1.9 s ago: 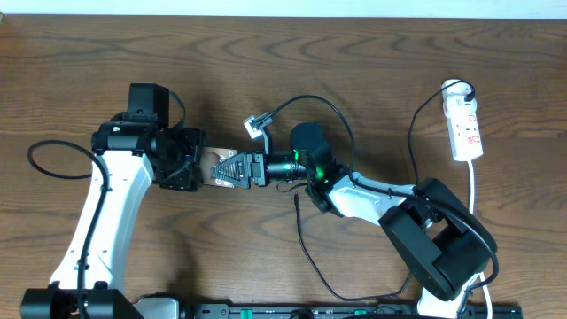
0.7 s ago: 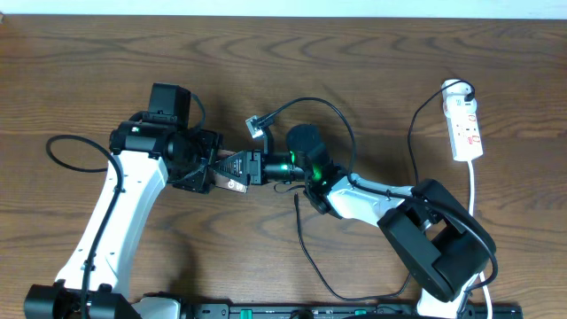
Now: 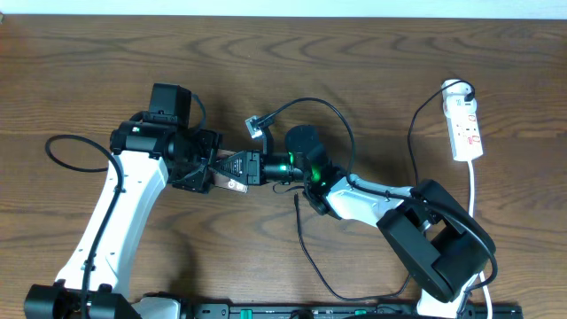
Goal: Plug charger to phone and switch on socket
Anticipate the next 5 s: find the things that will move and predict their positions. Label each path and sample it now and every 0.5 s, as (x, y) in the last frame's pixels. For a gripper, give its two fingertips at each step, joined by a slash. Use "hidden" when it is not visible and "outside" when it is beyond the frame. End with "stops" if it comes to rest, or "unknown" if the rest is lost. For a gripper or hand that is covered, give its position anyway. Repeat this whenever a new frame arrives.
Galaxy smartphone: (215, 168) (216, 168) (220, 165) (236, 145) (247, 108) (235, 93) (223, 101) (212, 113) (206, 116) stops
robot's left gripper: (211, 180)/(219, 149) (211, 180)/(219, 148) (215, 185)/(225, 146) (206, 157)/(213, 117) (183, 127)/(183, 90) (174, 110)/(173, 73) (180, 106)/(185, 72) (189, 102)/(198, 71) (195, 102)/(205, 73) (196, 98)/(203, 78) (196, 95)/(202, 80)
robot's right gripper: (216, 167)/(221, 167) (219, 166)/(220, 166) (221, 166)/(222, 166) (241, 145)/(242, 145) (261, 109)/(261, 110) (247, 96)/(246, 97) (234, 105)/(234, 106) (223, 115)/(223, 115) (216, 119)/(216, 119) stops

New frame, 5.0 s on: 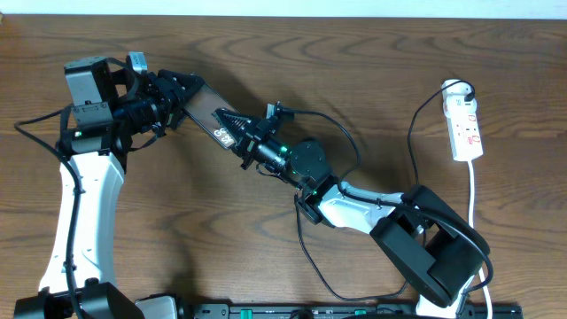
Galaxy smartphone: (207, 112) (205, 113) (206, 113) (208, 112) (190, 110) (143, 112) (120, 118) (121, 119) stops
robot's left gripper: (196, 95)/(202, 80) (198, 91)/(204, 80) (201, 87)/(202, 84) (201, 86)/(202, 85) (189, 85)/(189, 84) (107, 91)/(107, 89) (106, 92)/(106, 91) (107, 92)/(107, 91) stops
robot's right gripper: (217, 115)/(217, 115) (214, 117)/(214, 118) (215, 115)/(215, 115) (215, 114)/(214, 116) (222, 98)/(212, 128) (244, 92)/(243, 112) (260, 94)/(270, 118) (279, 109)/(314, 130) (272, 158)/(313, 166) (285, 202)/(324, 209) (287, 205)/(317, 210)

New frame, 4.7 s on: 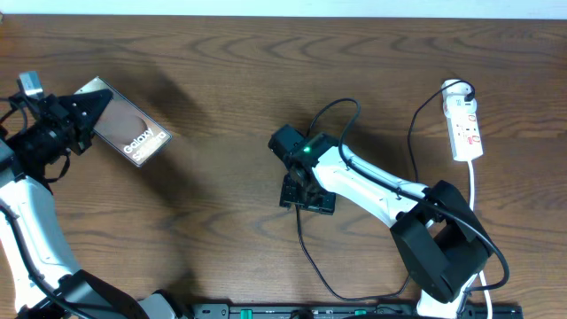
Galaxy smartphone: (123, 121) (123, 122) (123, 122) (123, 122) (123, 122) (124, 124) (148, 123) (156, 119) stops
black charger cable: (380, 213) (380, 213) (380, 213) (380, 212) (366, 205) (354, 190) (348, 190) (341, 187) (336, 183) stops
robot's left gripper: (109, 94)/(109, 93) (110, 95)/(109, 94) (110, 95)/(109, 94) (110, 95)/(109, 94) (110, 95)/(109, 94) (111, 95)/(111, 94) (146, 92)/(146, 92) (155, 87)/(155, 87) stops
robot's right gripper: (291, 205)/(319, 210) (285, 210)/(315, 214) (295, 212)/(302, 213) (295, 208)/(299, 208) (280, 210)/(280, 210) (244, 174)/(244, 174) (236, 178)/(236, 178) (219, 186)/(219, 186) (214, 181)/(214, 181) (208, 175)/(208, 175) (206, 180)/(206, 180)

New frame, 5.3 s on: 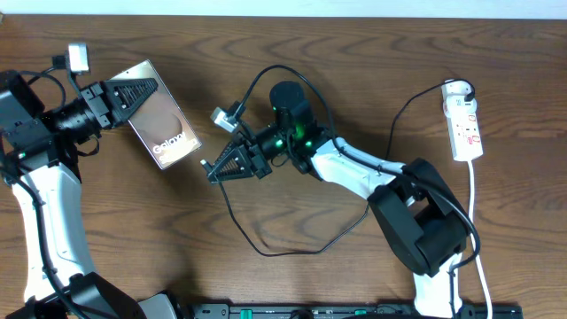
Galaxy smartphone: (156, 114) (153, 110) (160, 108) (166, 107) stops
robot's left gripper: (154, 83)/(155, 83) (153, 80)/(153, 80) (156, 77)/(156, 77) (168, 75)/(168, 75) stops
robot's right gripper: (211, 177)/(211, 177) (215, 177)/(215, 177) (208, 180)/(208, 180) (206, 181)/(206, 181) (201, 173)/(201, 173) (199, 169)/(199, 169) (199, 169)/(199, 169) (199, 169)/(199, 169) (200, 167)/(200, 167) stops

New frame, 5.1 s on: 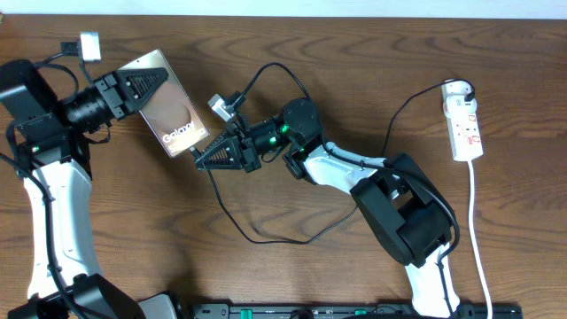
Galaxy smartphone: (164, 103) (159, 102) (157, 103) (155, 102) (152, 99) (149, 95) (144, 86) (139, 76) (135, 70) (134, 67) (132, 60)
black charger cable: (328, 174) (326, 173) (325, 173) (324, 172) (324, 170) (324, 167) (322, 162) (320, 157) (319, 154) (320, 151) (320, 145)
robot's left gripper: (165, 73)/(166, 73) (162, 72)/(162, 72) (163, 72)/(163, 72) (162, 72)/(163, 72) (160, 69)/(160, 69) (156, 64)/(157, 64) (149, 54)/(149, 54) (140, 45)/(141, 45) (135, 42)/(136, 41) (134, 41)/(134, 41) (130, 35)/(130, 35)
robot's right gripper: (198, 163)/(198, 163) (193, 163)/(193, 163) (191, 162)/(191, 162) (190, 162)/(190, 162) (188, 157)/(188, 157) (185, 145)/(185, 145) (183, 136)/(183, 136) (182, 126)/(182, 126) (182, 119)/(182, 119) (183, 114)/(183, 114) (185, 105)/(185, 105)

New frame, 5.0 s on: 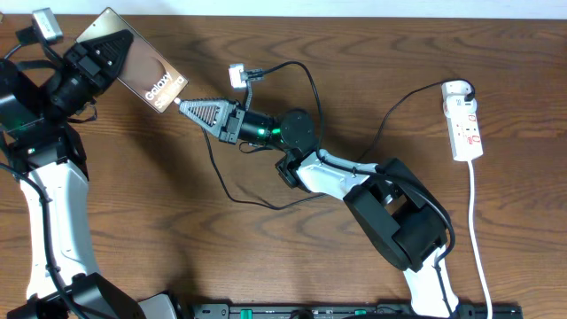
Galaxy smartphone: (132, 60) (137, 58) (123, 58) (112, 58) (126, 79) (127, 83) stops
black charger cable: (320, 145) (322, 140) (335, 160) (353, 179) (384, 188) (385, 194) (385, 197) (385, 197) (385, 197) (384, 197) (362, 191)
robot's left gripper: (130, 35)/(130, 35) (134, 37)/(134, 36) (117, 32)/(117, 31) (103, 34)/(103, 33) (123, 54)/(123, 54) (126, 59)/(126, 58) stops
robot's right gripper: (185, 105)/(185, 105) (192, 91)/(192, 91) (194, 101)/(194, 101) (241, 142)/(241, 142) (310, 145)/(310, 145) (298, 169)/(338, 165) (292, 172)/(331, 175) (300, 168)/(321, 170) (302, 168)/(317, 169) (307, 172)/(308, 172) (258, 171)/(258, 171)

